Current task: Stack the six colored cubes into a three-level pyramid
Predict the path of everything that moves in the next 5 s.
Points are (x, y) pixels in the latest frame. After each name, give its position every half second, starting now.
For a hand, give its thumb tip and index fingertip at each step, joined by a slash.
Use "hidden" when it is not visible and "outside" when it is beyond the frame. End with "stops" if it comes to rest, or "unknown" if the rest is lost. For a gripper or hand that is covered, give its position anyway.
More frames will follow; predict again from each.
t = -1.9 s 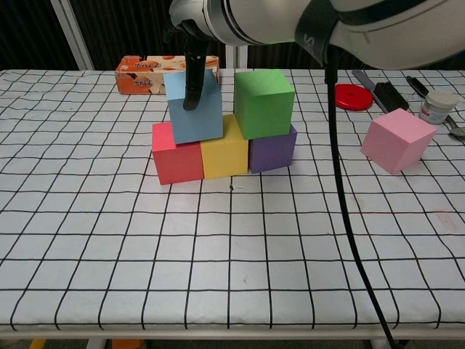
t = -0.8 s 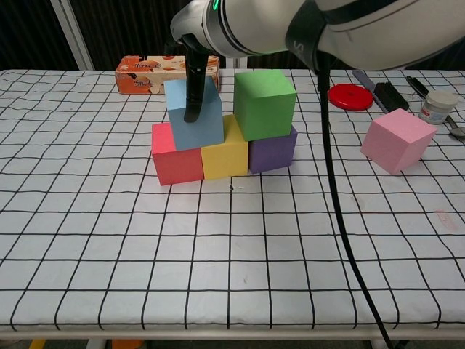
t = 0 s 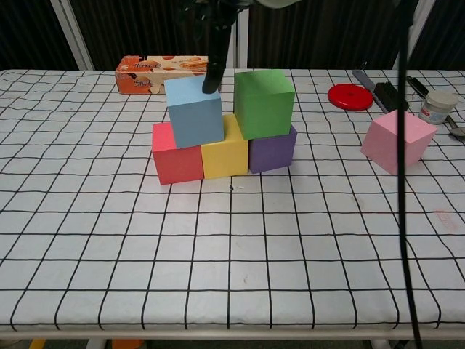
green cube: (264, 104) (264, 104) (264, 104) (260, 98) (251, 95) (244, 103) stops
black five-fingered robot hand: (209, 92)/(198, 38) (289, 93)/(264, 35) (279, 109)/(258, 72) (269, 96)/(257, 71) (261, 94)/(250, 70) (254, 101)/(243, 76) (253, 103)/(243, 79) (252, 105)/(243, 80) (253, 107)/(236, 68) (288, 99)/(263, 43) (311, 108)/(295, 56)

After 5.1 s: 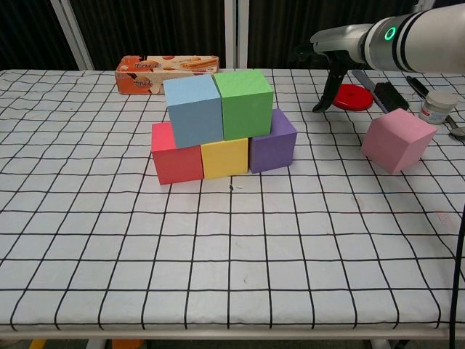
blue cube: (193, 111) (193, 111) (192, 111) (190, 111) (190, 111) (188, 111) (182, 113) stops
green cube: (243, 105) (243, 105) (242, 105) (240, 105) (240, 105) (238, 105) (232, 105) stops
yellow cube: (224, 146) (224, 146) (222, 146) (221, 146) (221, 146) (219, 147) (214, 148) stops
purple cube: (270, 141) (270, 141) (267, 141) (265, 141) (265, 141) (264, 141) (258, 141) stops
black five-fingered robot hand: (315, 111)/(301, 60) (294, 129)/(268, 79) (291, 130)/(266, 79) (288, 129)/(264, 79) (285, 123)/(262, 75) (281, 124)/(259, 76) (276, 124)/(254, 76) (283, 103)/(266, 45) (399, 42)/(420, 6) (440, 73)/(397, 49) (449, 141)/(387, 87)

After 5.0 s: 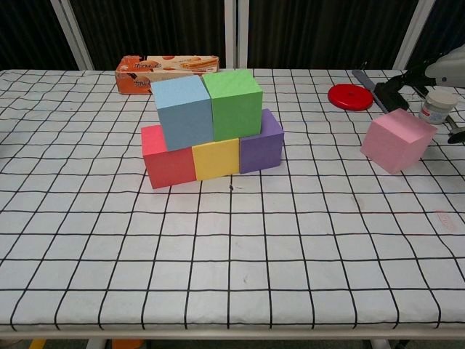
pink cube: (398, 141) (398, 141) (382, 81) (305, 2) (232, 25) (209, 39) (204, 43) (199, 52) (199, 57) (200, 59) (197, 61)
black five-fingered robot hand: (449, 141)/(387, 87) (422, 154)/(381, 116) (403, 89)/(367, 52) (327, 0)/(292, 0) (243, 15)/(217, 0) (216, 33)/(198, 11) (209, 38)/(195, 16) (203, 47)/(191, 24) (203, 52)/(191, 30) (202, 55)/(191, 32) (199, 57)/(188, 34)

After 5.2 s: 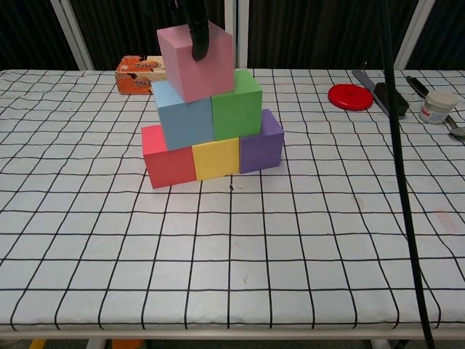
pink cube: (196, 61) (195, 61) (195, 61) (195, 61) (195, 58) (195, 53) (198, 51) (201, 56) (196, 59) stops
black five-fingered robot hand: (198, 58)/(187, 34) (200, 59)/(184, 25) (208, 52)/(187, 6) (212, 52)/(191, 12) (209, 51)/(190, 22) (205, 45)/(190, 22) (207, 42)/(193, 20) (209, 47)/(196, 25) (204, 50)/(191, 28) stops

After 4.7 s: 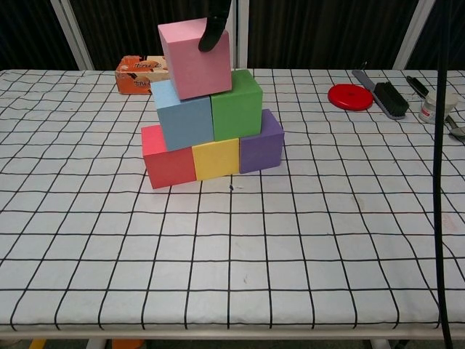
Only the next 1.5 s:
black five-fingered robot hand: (203, 49)/(190, 28) (204, 55)/(191, 31) (211, 59)/(187, 7) (361, 38)/(349, 2)

